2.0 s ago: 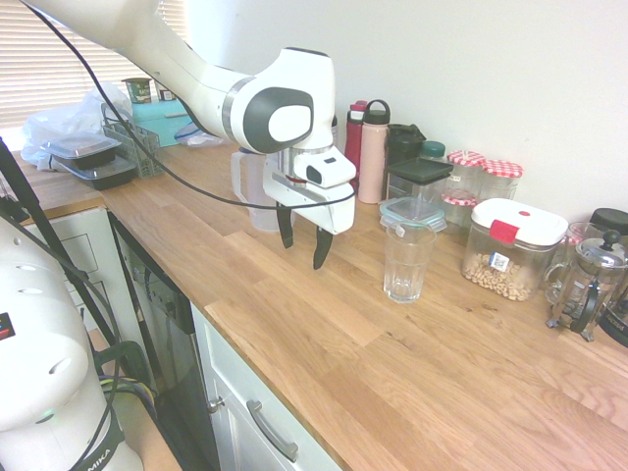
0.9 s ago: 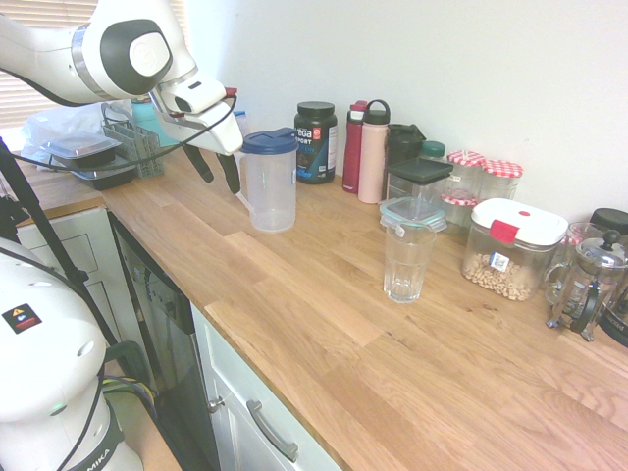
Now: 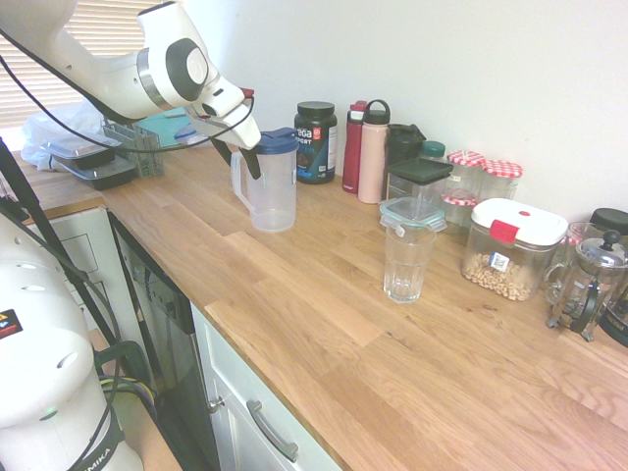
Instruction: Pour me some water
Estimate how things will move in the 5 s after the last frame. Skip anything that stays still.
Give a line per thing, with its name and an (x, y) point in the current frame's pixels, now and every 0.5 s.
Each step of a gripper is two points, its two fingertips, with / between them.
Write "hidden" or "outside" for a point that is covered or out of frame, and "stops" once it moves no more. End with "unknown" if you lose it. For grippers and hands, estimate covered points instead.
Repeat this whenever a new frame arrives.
clear plastic pitcher with blue lid: (268, 181) (275, 179) (276, 179) (274, 179) (268, 184) (279, 208) (311, 251) (388, 281) (417, 255) (413, 251) (409, 246)
gripper: (257, 172)/(236, 163) (259, 172)/(248, 166) (256, 172)/(252, 170) (254, 172)/(253, 171) (248, 177)/(246, 176) (262, 188)/(259, 187) (305, 239)/(300, 238) (400, 260)/(394, 259) (417, 192)/(412, 191) (407, 180)/(402, 181) (410, 191)/(406, 191)

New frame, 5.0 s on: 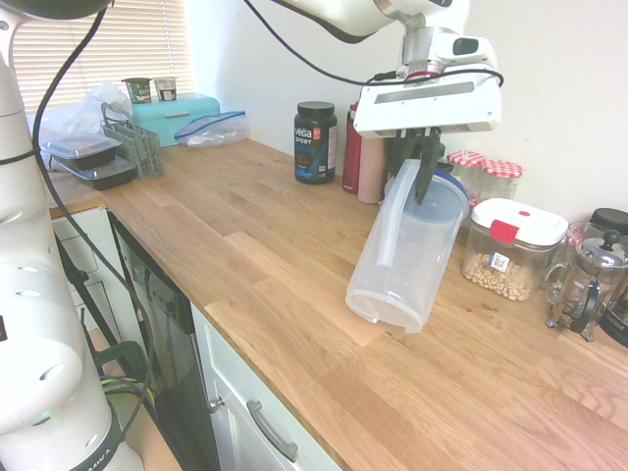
clear plastic pitcher with blue lid: (409, 246) (414, 254) (418, 261) (412, 307) (432, 286) (387, 242) (316, 196) (285, 174) (280, 168) (276, 165) (276, 174)
gripper: (410, 191)/(406, 191) (410, 192)/(406, 192) (421, 210)/(416, 209) (408, 270)/(403, 268) (402, 256)/(398, 254) (387, 248)/(383, 246) (293, 184)/(290, 182) (242, 168)/(239, 167) (268, 150)/(266, 149) (258, 159)/(256, 158) (258, 169)/(256, 168)

